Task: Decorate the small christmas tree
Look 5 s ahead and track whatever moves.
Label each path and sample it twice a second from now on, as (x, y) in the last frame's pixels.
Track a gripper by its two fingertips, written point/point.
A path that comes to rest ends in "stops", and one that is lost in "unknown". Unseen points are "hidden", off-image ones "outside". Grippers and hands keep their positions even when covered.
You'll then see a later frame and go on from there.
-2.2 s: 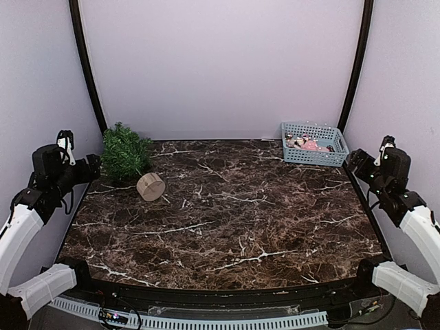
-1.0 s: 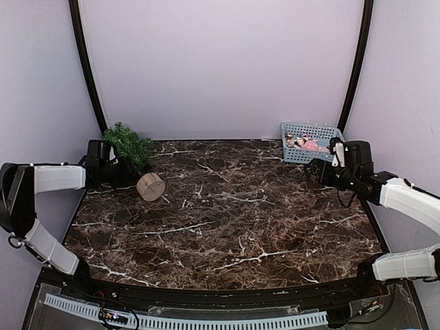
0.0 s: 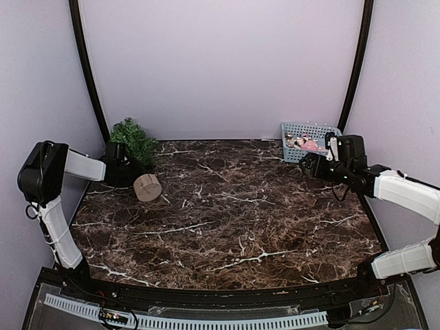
small green christmas tree with wooden base: (134, 155) (144, 129) (179, 130) (212, 159) (221, 170) (230, 161) (245, 144) (247, 139) (241, 140) stops
robot's left gripper: (141, 173)/(144, 170) (138, 148)/(142, 147) (178, 169)/(182, 171) (198, 207)/(203, 211) (205, 212)/(209, 217) (206, 210)/(211, 215) (189, 202)/(214, 218) (156, 189)/(181, 192) (124, 172)/(146, 169) (125, 172)/(147, 170) (121, 169)/(143, 167)
robot's right gripper: (300, 162)/(322, 168) (302, 150)/(322, 157) (278, 114)/(286, 119) (269, 97)/(276, 104) (263, 105)/(268, 111) (262, 99)/(262, 100) (262, 86)/(262, 87) (262, 82)/(262, 82) (244, 82)/(244, 82) (237, 80)/(250, 81) (275, 81)/(301, 87)

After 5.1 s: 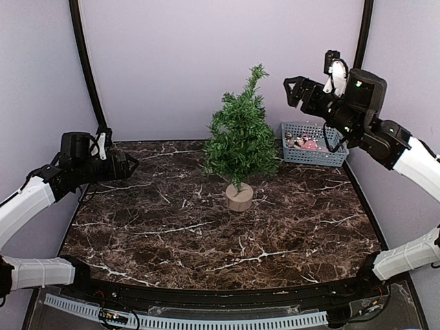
string of fairy lights: (311, 137) (311, 137) (311, 137) (311, 137) (310, 131) (321, 125) (326, 128) (313, 160) (322, 180) (320, 183) (319, 189)
robot's left gripper: (116, 166)/(137, 163) (89, 161)/(111, 155) (80, 162)/(101, 154) (82, 163)/(103, 156) (80, 162)/(101, 154) (89, 156)/(107, 151) (132, 150)/(149, 158) (219, 146)/(239, 167) (276, 189)/(294, 211) (288, 164)/(316, 186) (297, 159)/(322, 177)
robot's right gripper: (286, 82)/(313, 90) (316, 118)/(340, 129) (313, 122)/(332, 131) (310, 134)/(320, 141) (319, 127)/(319, 127) (343, 74)/(343, 74) (341, 46)/(342, 46) (342, 40)/(342, 40) (349, 45)/(349, 45) (342, 56)/(342, 56) (338, 59)/(338, 59)

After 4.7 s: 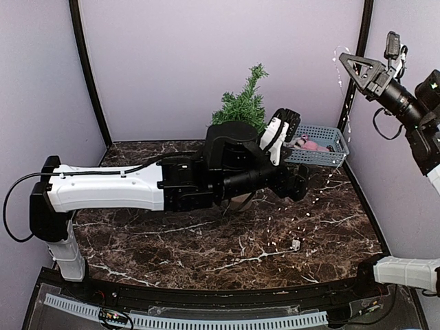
string of fairy lights: (319, 184) (318, 192) (305, 189) (307, 193) (305, 199) (288, 211) (270, 223) (251, 227) (237, 222) (223, 225) (218, 227)
robot's left gripper: (290, 151)/(320, 170) (309, 163)/(332, 184) (308, 161)/(327, 175) (322, 172)/(337, 189) (341, 195)/(346, 211) (340, 217)/(340, 218) (279, 221)/(279, 221) (224, 202)/(225, 203) (198, 199)/(198, 200) (180, 194)/(180, 194) (180, 194)/(180, 194)
robot's right gripper: (341, 56)/(341, 57) (336, 60)/(336, 60) (335, 62)/(335, 62) (334, 62)/(334, 62) (322, 69)/(322, 69) (310, 87)/(310, 87) (269, 143)/(269, 143) (263, 157)/(274, 159) (277, 184)/(291, 187) (281, 226)/(296, 228) (278, 262)/(293, 259)

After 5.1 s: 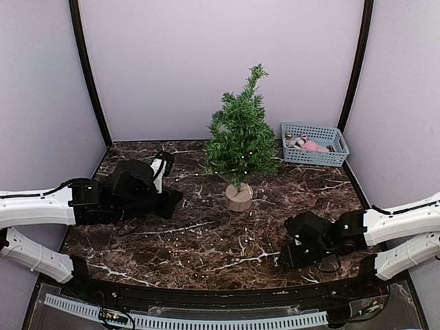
string of fairy lights: (217, 227) (219, 227) (219, 227) (219, 224) (203, 198) (186, 170) (186, 171) (199, 193) (207, 196) (213, 201) (214, 211)
robot's left gripper: (181, 195)/(181, 195) (186, 197)/(187, 197) (187, 198)/(188, 198) (188, 192)/(188, 192) (159, 152)/(160, 153) (120, 122)/(120, 122) (128, 141)/(129, 141) (154, 201)/(174, 222) (188, 192)/(201, 214) (177, 222)/(189, 246) (174, 228)/(172, 254)
robot's right gripper: (279, 261)/(292, 259) (272, 257)/(281, 256) (274, 258)/(282, 256) (276, 254)/(281, 253) (299, 206)/(304, 206) (310, 168)/(314, 169) (301, 155)/(306, 156) (286, 162)/(289, 161) (284, 152)/(286, 151) (295, 136)/(299, 136) (312, 151)/(316, 153)

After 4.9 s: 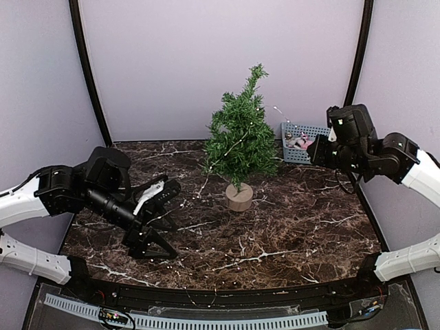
string of fairy lights: (216, 210) (203, 213) (201, 246) (201, 256) (202, 256) (199, 256) (201, 254) (214, 248) (221, 244) (219, 242) (216, 241)
robot's left gripper: (177, 230)/(176, 255) (167, 215)/(160, 241) (170, 212)/(170, 213) (180, 212)/(180, 213) (187, 208)/(187, 209) (187, 209)/(187, 210) (183, 205)/(191, 222) (182, 212)/(189, 236) (181, 182)/(193, 207) (197, 198)/(199, 201) (180, 188)/(181, 189)
robot's right gripper: (310, 149)/(314, 150) (326, 166)/(330, 168) (306, 222)/(312, 224) (295, 193)/(313, 200) (205, 219)/(219, 204) (172, 226)/(181, 212) (174, 209)/(174, 209) (189, 186)/(189, 186) (205, 193)/(206, 193) (204, 194)/(205, 194) (233, 182)/(249, 181)

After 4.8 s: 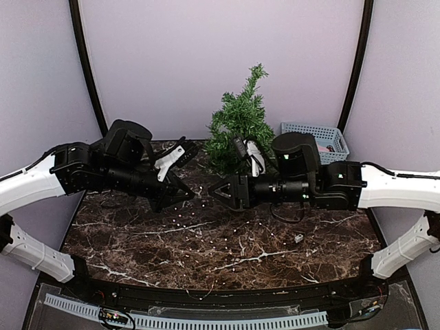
string of fairy lights: (219, 241) (211, 241) (208, 241) (214, 243) (220, 245) (224, 241) (226, 237) (229, 237) (230, 239) stops
robot's left gripper: (192, 194)/(193, 195) (154, 191)/(155, 191) (131, 182)/(155, 190) (143, 186)/(160, 195) (152, 174)/(166, 185) (176, 182)/(188, 198) (199, 180)/(215, 202) (203, 186)/(222, 208) (199, 195)/(219, 215) (203, 196)/(223, 214) (206, 198)/(220, 209)
robot's right gripper: (210, 190)/(223, 187) (281, 200)/(303, 206) (300, 230)/(317, 236) (295, 235)/(308, 238) (296, 234)/(302, 236) (296, 204)/(302, 206) (288, 189)/(293, 190) (286, 193)/(290, 194) (290, 212)/(295, 213) (284, 206)/(287, 206) (283, 199)/(285, 199)

